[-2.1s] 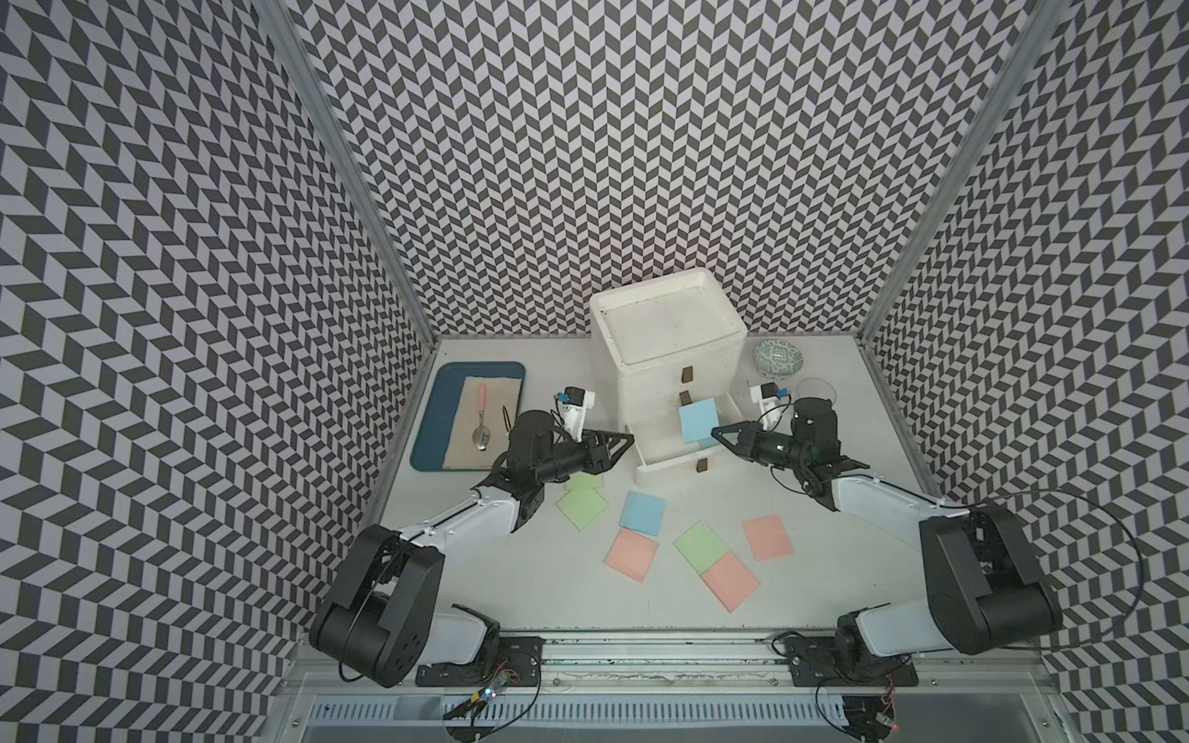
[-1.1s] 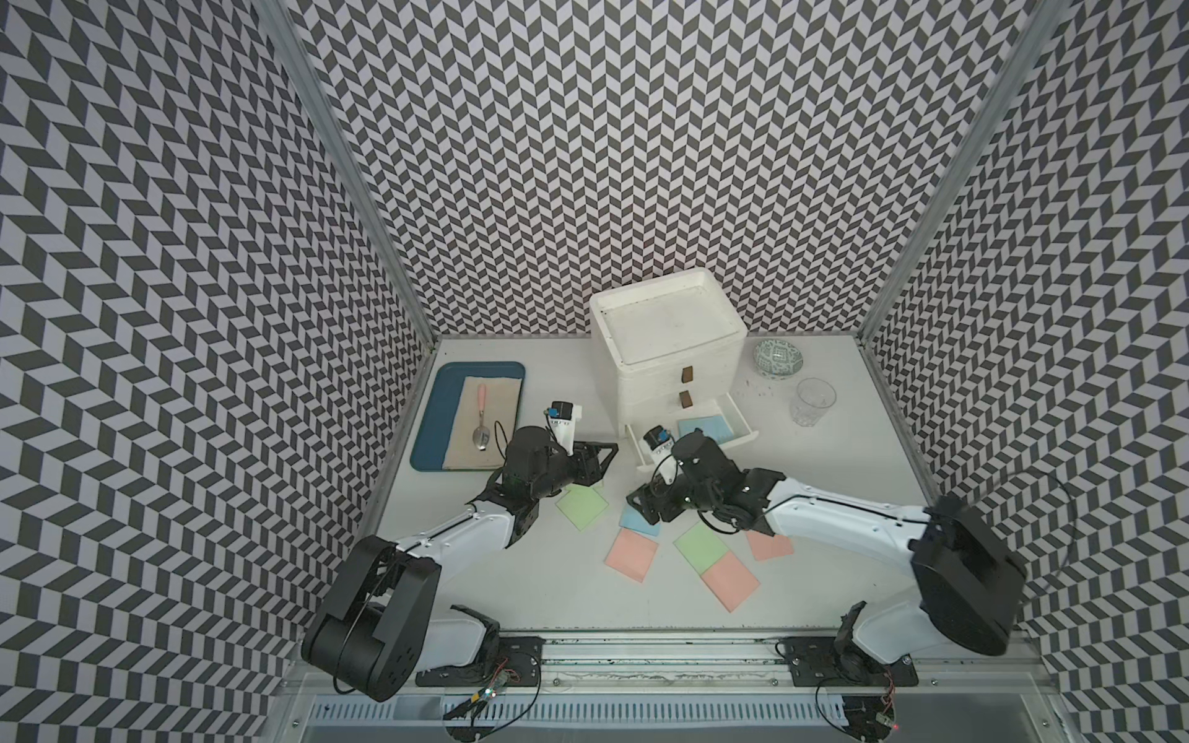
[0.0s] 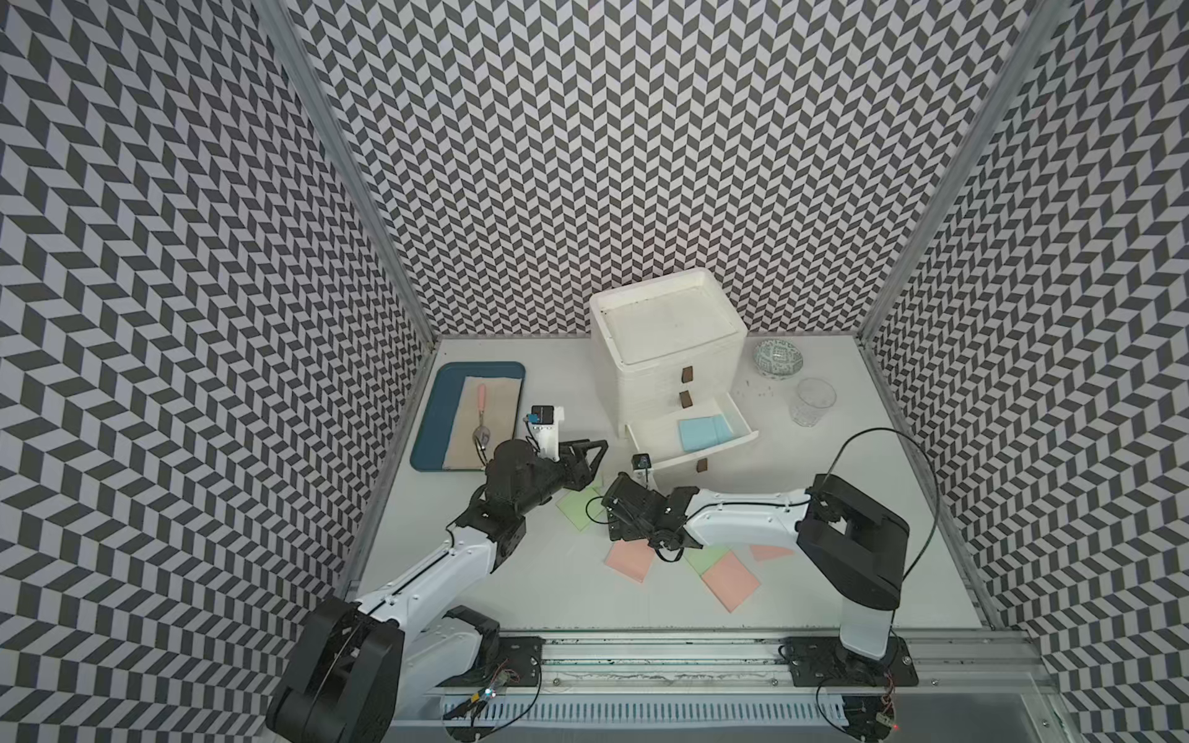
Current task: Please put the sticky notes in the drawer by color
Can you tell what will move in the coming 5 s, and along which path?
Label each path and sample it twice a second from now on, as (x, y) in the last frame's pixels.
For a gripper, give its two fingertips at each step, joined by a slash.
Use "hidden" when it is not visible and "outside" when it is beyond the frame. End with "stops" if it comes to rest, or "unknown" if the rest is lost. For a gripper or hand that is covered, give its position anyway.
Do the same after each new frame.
blue sticky note pad: hidden hidden hidden hidden hidden (662, 518) (653, 517) (650, 519) (652, 501) (652, 456) (657, 451)
robot's left gripper: (590, 442)/(606, 444) (590, 444)/(607, 446) (588, 443)/(605, 445) (586, 446)/(604, 447) (588, 446)/(605, 446) (589, 447)/(606, 448) (589, 448)/(606, 448) (589, 448)/(606, 448) (590, 448)/(607, 448) (615, 442)/(626, 443) (641, 439)/(648, 439)
robot's right gripper: (615, 516)/(661, 510) (623, 516)/(670, 513) (648, 524)/(694, 517) (644, 524)/(680, 509) (655, 530)/(683, 515) (660, 528)/(699, 507) (641, 537)/(678, 511) (641, 533)/(675, 511) (649, 533)/(677, 515) (643, 474)/(671, 458) (643, 473)/(669, 456)

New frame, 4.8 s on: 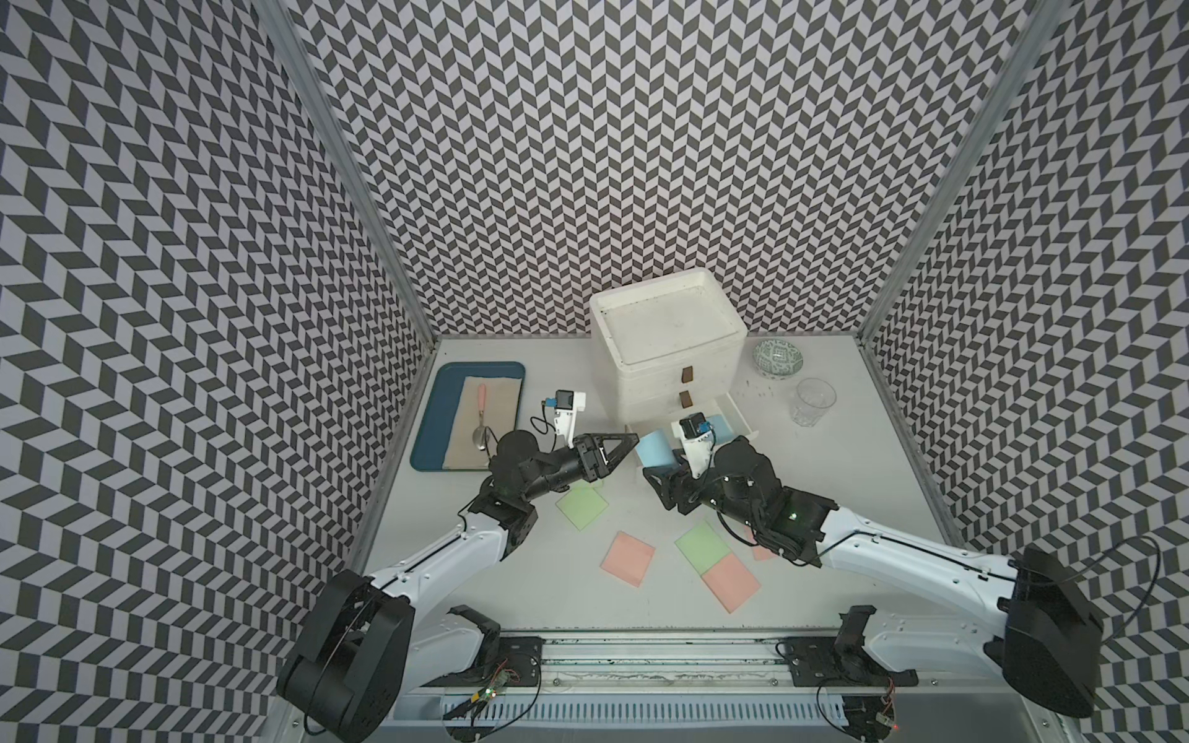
blue sticky note pad: (708, 431) (708, 431) (708, 431) (708, 431) (708, 431) (706, 429) (706, 429) (704, 429) (701, 427) (696, 408) (690, 385)
blue sticky note pad: (654, 451) (663, 451) (670, 422) (687, 429) (688, 433) (680, 433) (680, 433) (680, 433) (678, 431) (674, 415) (670, 397)
white drawer cabinet: (667, 355) (667, 355) (667, 355) (669, 353) (669, 353) (669, 353) (669, 353) (669, 353) (669, 353) (655, 344) (639, 334)
white drawer with brown tab: (689, 438) (689, 438) (689, 438) (691, 437) (691, 437) (691, 437) (691, 437) (691, 436) (690, 435) (685, 418) (679, 399)
white drawer with brown tab: (674, 383) (674, 383) (674, 383) (676, 381) (676, 381) (676, 381) (676, 381) (676, 381) (676, 381) (666, 367) (651, 355)
robot's left gripper: (630, 438)/(638, 439) (655, 441)/(657, 441) (657, 412)/(658, 411) (682, 424)/(683, 424) (672, 419)/(687, 421) (641, 325)/(664, 325) (622, 313)/(643, 313) (615, 323)/(637, 323) (614, 324)/(636, 325) (609, 324)/(630, 325) (601, 326)/(624, 327)
robot's right gripper: (644, 472)/(671, 455) (651, 470)/(679, 452) (703, 452)/(745, 444) (723, 447)/(766, 444) (718, 450)/(760, 446) (695, 468)/(723, 464) (690, 472)/(715, 468) (689, 463)/(711, 462) (693, 460)/(707, 460) (681, 445)/(695, 446) (687, 413)/(700, 414)

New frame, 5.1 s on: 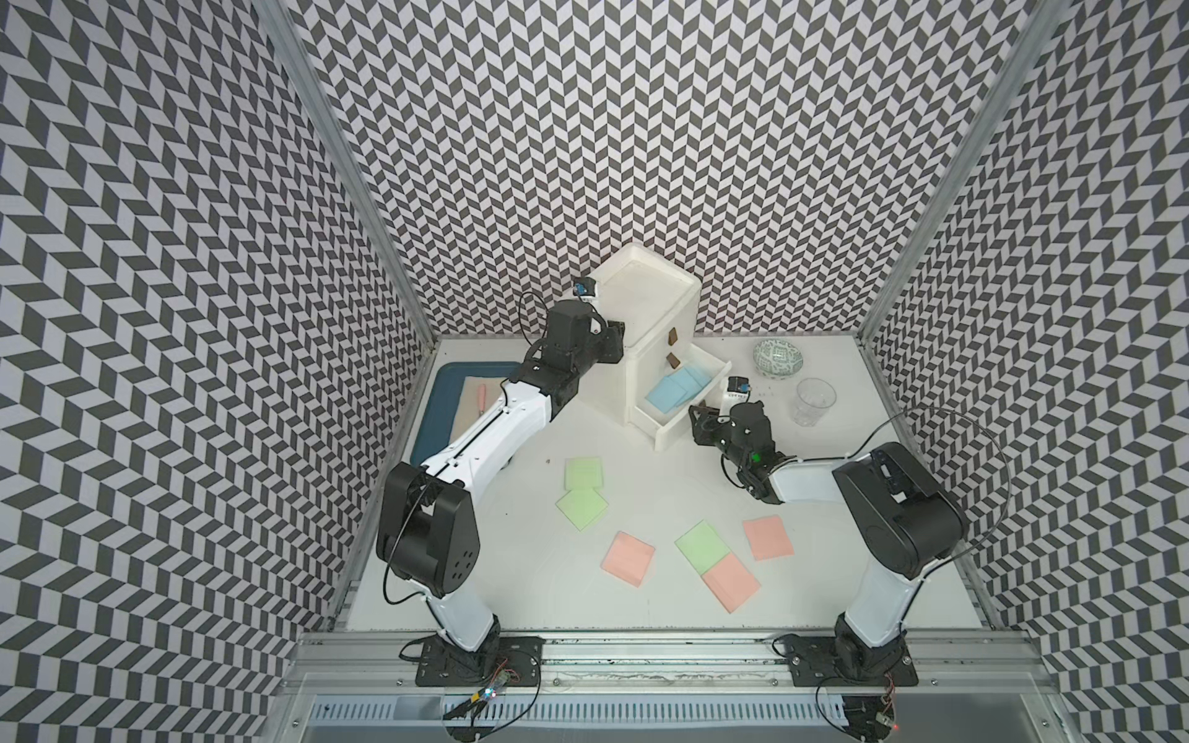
blue sticky note pad: (689, 381) (689, 381) (689, 381) (687, 387) (684, 394) (686, 401) (683, 395) (682, 394) (682, 394) (680, 402) (678, 412)
blue sticky note pad: (669, 394) (669, 394) (669, 394) (665, 397) (661, 404) (661, 410) (658, 408) (658, 407) (658, 407) (653, 412) (648, 418)
white drawer cabinet: (635, 332) (635, 332) (635, 332) (637, 335) (639, 338) (643, 341) (645, 342) (645, 342) (645, 342) (649, 345) (653, 349)
white drawer with brown tab: (678, 396) (678, 396) (678, 396) (677, 400) (676, 407) (673, 414) (669, 410) (669, 409) (669, 409) (667, 415) (665, 423)
white drawer with brown tab: (648, 353) (648, 353) (648, 353) (648, 356) (651, 361) (655, 366) (656, 366) (656, 366) (656, 366) (657, 371) (659, 377)
robot's left gripper: (601, 327)/(624, 327) (579, 334)/(623, 327) (576, 321)/(609, 304) (582, 330)/(593, 323) (581, 328)/(590, 323) (584, 330)/(588, 328) (588, 344)/(588, 344) (589, 349)/(589, 349) (575, 346)/(588, 341) (578, 317)/(594, 309) (585, 342)/(600, 333)
robot's right gripper: (689, 408)/(702, 409) (693, 407)/(708, 408) (694, 410)/(709, 411) (700, 405)/(716, 406) (689, 438)/(703, 439) (684, 435)/(694, 435) (685, 419)/(687, 419) (680, 398)/(681, 398) (684, 411)/(694, 410) stops

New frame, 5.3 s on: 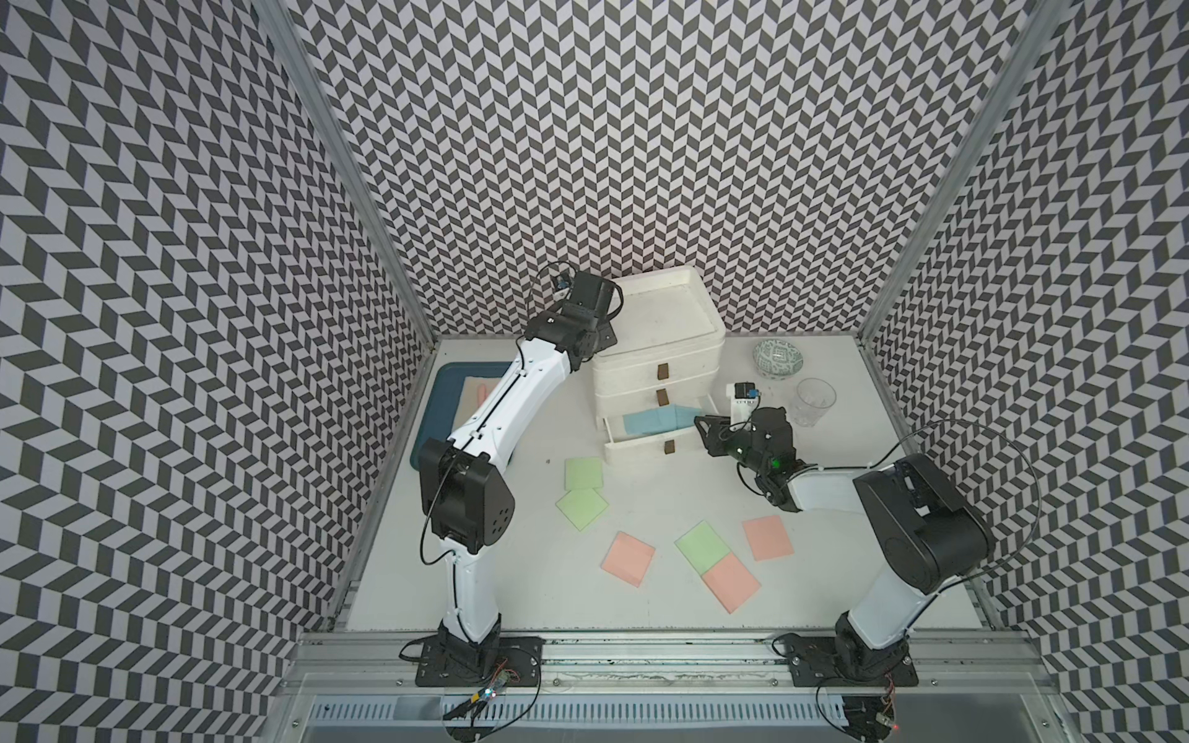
white drawer with brown tab: (660, 381) (659, 383) (658, 385) (657, 386) (656, 387) (656, 388) (656, 388) (656, 388) (658, 398) (662, 413) (663, 421)
robot's right gripper: (695, 419)/(704, 418) (668, 458)/(679, 457) (664, 439)/(672, 439) (660, 424)/(668, 425) (651, 412)/(661, 414) (659, 417)/(674, 418) (647, 402)/(660, 403) (653, 405)/(664, 408) (656, 409)/(658, 409) (664, 442)/(666, 442) (662, 467)/(669, 468)

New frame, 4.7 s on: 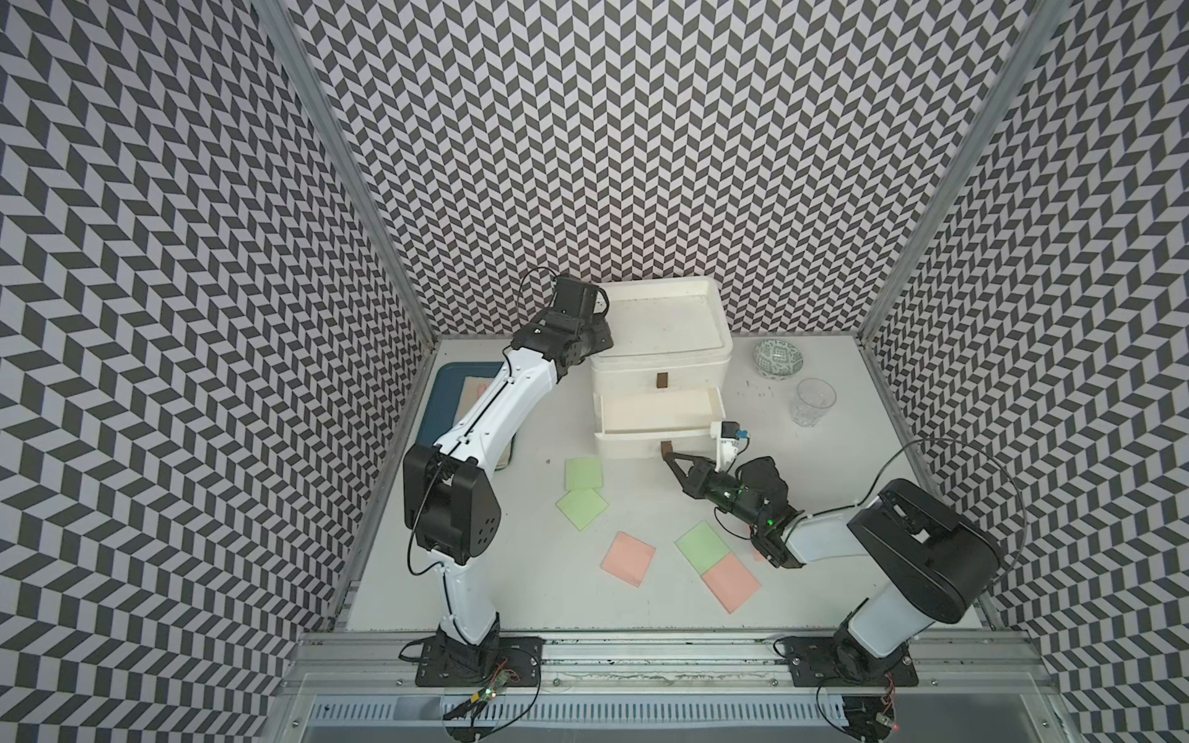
pink sticky note pad: (767, 537) (767, 537) (767, 537) (767, 537) (767, 537) hidden hidden hidden (700, 437) (668, 399) (665, 418)
robot's left gripper: (592, 335)/(599, 333) (594, 333)/(603, 330) (550, 346)/(588, 333) (554, 412)/(592, 398) (568, 441)/(607, 432) (566, 440)/(607, 433) (569, 443)/(610, 438) (564, 444)/(606, 439) (564, 444)/(606, 440) (556, 443)/(599, 438) (542, 448)/(585, 436)
robot's right gripper: (665, 458)/(666, 458) (665, 463)/(681, 463) (709, 479)/(748, 485) (744, 521)/(787, 540) (748, 527)/(792, 548) (714, 520)/(758, 531) (708, 521)/(754, 523) (710, 522)/(739, 522) (682, 436)/(715, 437) (654, 402)/(694, 400) (633, 473)/(672, 454)

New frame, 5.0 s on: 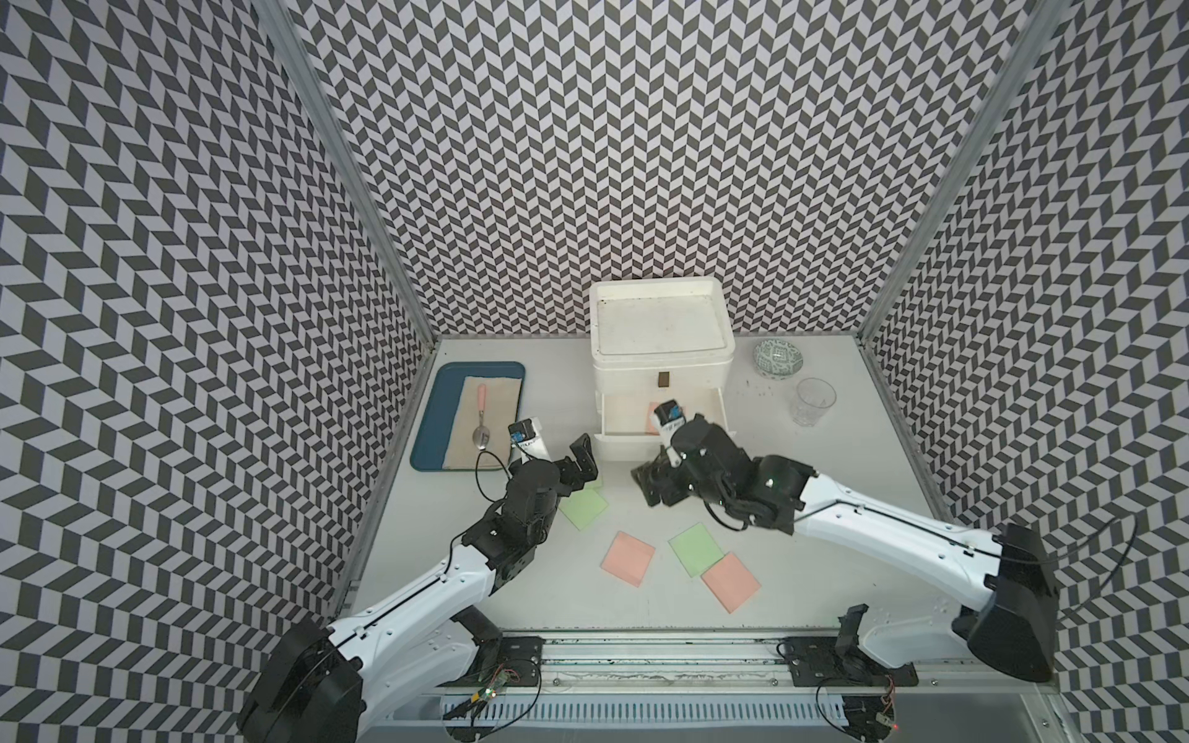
pink sticky note pad: (628, 557) (628, 557) (625, 560) (627, 559) (649, 442) (661, 393) (665, 394) (667, 402) (666, 410) (665, 418) (665, 421)
robot's left gripper: (542, 448)/(585, 436) (527, 454)/(567, 437) (527, 455)/(566, 437) (529, 455)/(569, 439) (538, 445)/(576, 433) (556, 455)/(595, 448) stops
robot's right gripper: (633, 473)/(672, 454) (621, 577)/(650, 540) (614, 582)/(638, 541) (617, 580)/(637, 547) (625, 462)/(655, 440) (648, 397)/(683, 390) (652, 406)/(688, 400) (654, 413)/(690, 407) (655, 412)/(692, 406) (656, 412)/(696, 407) (693, 496)/(732, 492)

